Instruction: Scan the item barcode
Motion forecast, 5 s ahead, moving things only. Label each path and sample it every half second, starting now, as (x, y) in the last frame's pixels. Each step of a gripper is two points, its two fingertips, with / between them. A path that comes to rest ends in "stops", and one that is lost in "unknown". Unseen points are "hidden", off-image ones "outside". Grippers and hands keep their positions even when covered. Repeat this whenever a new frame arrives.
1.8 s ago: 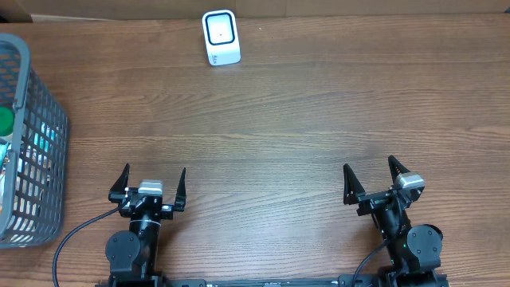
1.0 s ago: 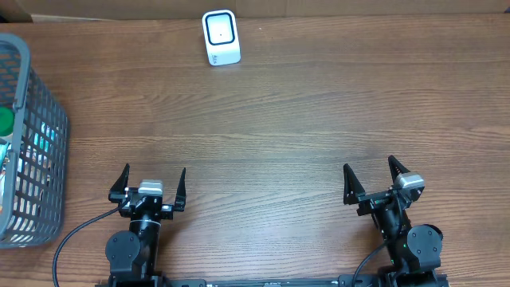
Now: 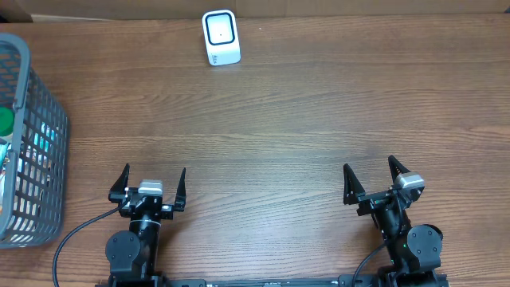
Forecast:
robot's left gripper: (131, 165)/(176, 169) (131, 165)/(176, 169) (131, 165)/(176, 169) (131, 165)/(176, 169) (131, 166)/(176, 169) (130, 165)/(175, 167) (124, 163)/(170, 164) (126, 134)/(174, 139) (142, 110)/(186, 113) (148, 113)/(186, 110) (26, 84)/(75, 61)

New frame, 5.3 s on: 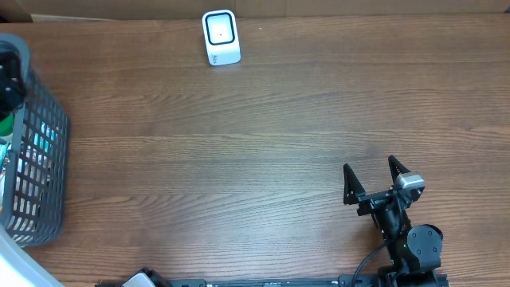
robot's left gripper: outside/(5, 64) outside outside outside outside/(9, 179) outside/(6, 186) outside/(16, 198) (7, 212)/(8, 212) outside outside outside

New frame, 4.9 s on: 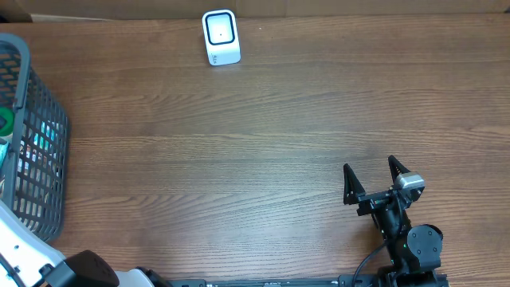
robot's left gripper: outside outside/(3, 162) outside/(8, 185) outside/(1, 195) outside/(4, 196) outside/(18, 202) outside/(17, 204) (5, 223)/(11, 215) (7, 213)/(7, 213) outside (41, 74)/(41, 74)

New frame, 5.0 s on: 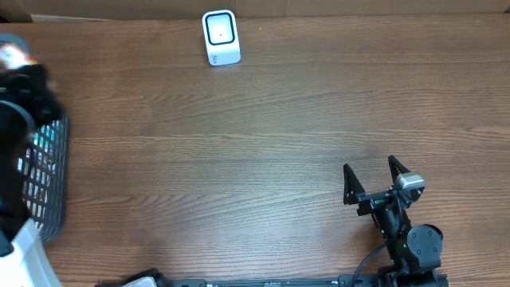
small orange tissue pack: (22, 65) hidden hidden hidden (249, 132) stops
robot's left gripper: (41, 74)/(41, 74) (171, 94)/(171, 94) (241, 122)/(241, 122) (246, 127)/(256, 132) (246, 95)/(279, 108) (137, 35)/(187, 26) outside outside outside/(2, 171) outside/(35, 184) (8, 214)/(47, 191)

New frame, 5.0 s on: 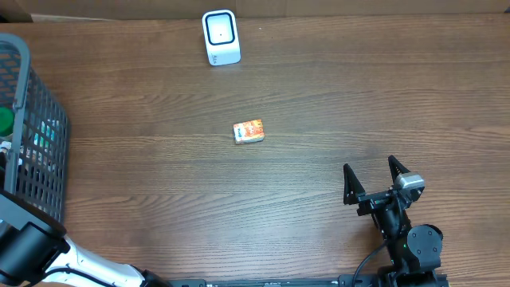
robot's left gripper: (8, 214)/(47, 191) (25, 204)/(28, 202) (26, 204)/(26, 203) (13, 194)/(13, 194) (8, 178)/(8, 178) outside outside/(3, 152) outside/(33, 178) (6, 210)/(43, 184) (10, 211)/(47, 186) (24, 200)/(35, 193)

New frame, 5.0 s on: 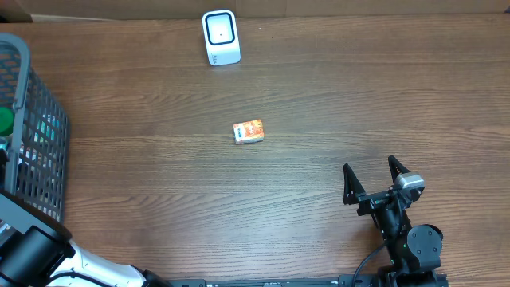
beige and brown snack pouch: (14, 188) (14, 188) (6, 167) (14, 131) (65, 89) (164, 115) (201, 140) (200, 143) stops
robot's left gripper: (24, 200)/(35, 193) (29, 198)/(30, 197) (10, 180)/(11, 179) outside (77, 101)/(78, 100) (177, 133)/(178, 132) (198, 147)/(199, 146) (184, 154)/(218, 141) (172, 101)/(209, 91) (57, 63)/(105, 38) outside

